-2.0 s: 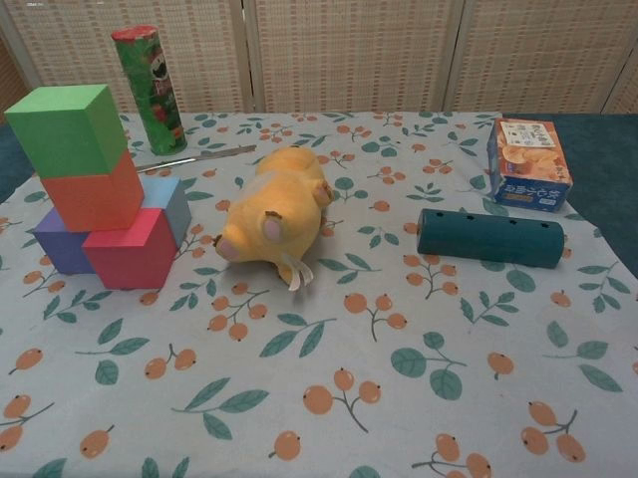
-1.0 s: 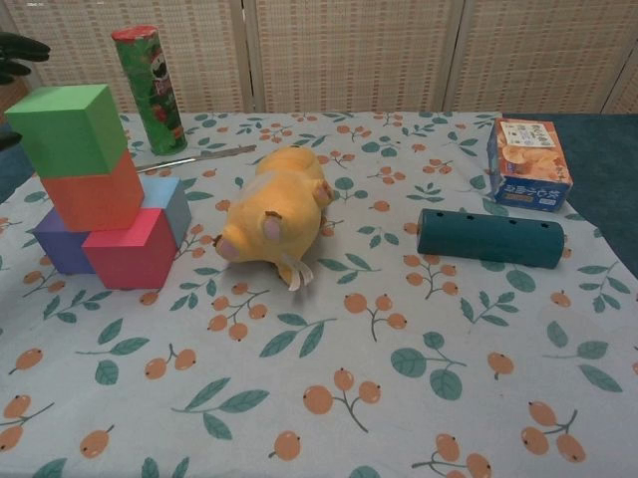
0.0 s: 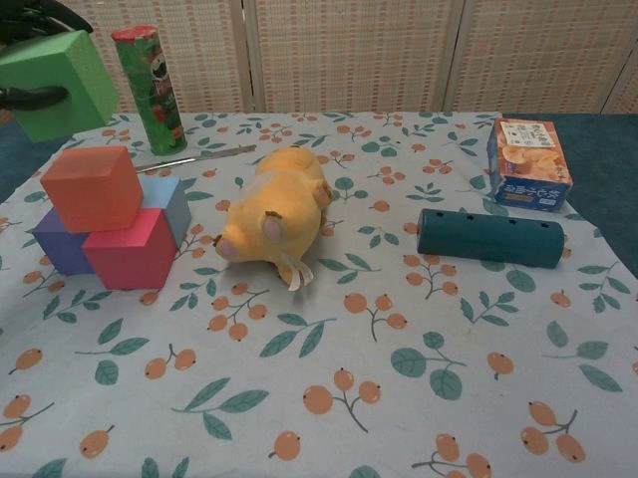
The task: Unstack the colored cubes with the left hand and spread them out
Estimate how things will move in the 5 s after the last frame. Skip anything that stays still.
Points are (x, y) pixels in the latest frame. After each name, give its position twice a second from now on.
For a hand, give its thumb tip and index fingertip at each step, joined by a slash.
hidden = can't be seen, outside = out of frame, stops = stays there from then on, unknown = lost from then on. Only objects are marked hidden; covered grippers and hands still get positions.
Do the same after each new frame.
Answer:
green cube: (55, 86) (15, 186) (10, 337) (18, 340) stops
orange cube: (93, 189) (93, 189) (93, 189) (93, 189) (93, 189) (93, 189) (97, 181) (126, 255) (204, 322) (238, 331) (241, 331)
left robot hand: (66, 94)/(92, 30) (0, 202)/(50, 123) (0, 356)/(54, 285) (0, 299)/(25, 205) (28, 186)/(61, 88) (73, 201)/(111, 121) (93, 194)/(129, 132) (116, 280)/(178, 201) (194, 351)/(259, 258) (196, 352)/(263, 245) (73, 237)/(117, 149)

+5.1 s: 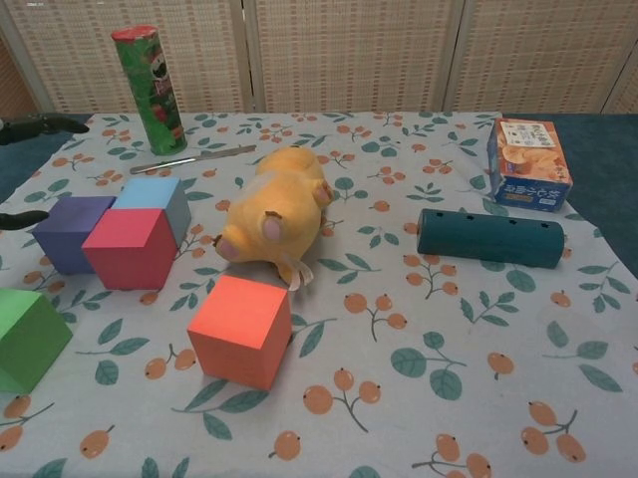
purple cube: (76, 235) (77, 235) (79, 234) (64, 211) (18, 247) stops
pink-red cube: (131, 248) (131, 248) (133, 248) (136, 248) (136, 248) (136, 248) (136, 248) (141, 248) (171, 249) (211, 261) (223, 273)
yellow plush toy: (277, 211) (277, 211) (277, 211) (277, 211) (277, 211) (277, 211) (277, 211) (277, 211) (281, 211) (312, 212) (339, 212)
left robot hand: (48, 214)/(88, 129) (50, 234)/(92, 161) (75, 246)/(114, 176) (60, 221)/(88, 168) (1, 258)/(36, 204) (11, 255)/(54, 185) (44, 232)/(85, 149) (98, 239)/(138, 166) (141, 247)/(184, 174) (181, 259)/(234, 174) (187, 253)/(245, 153)

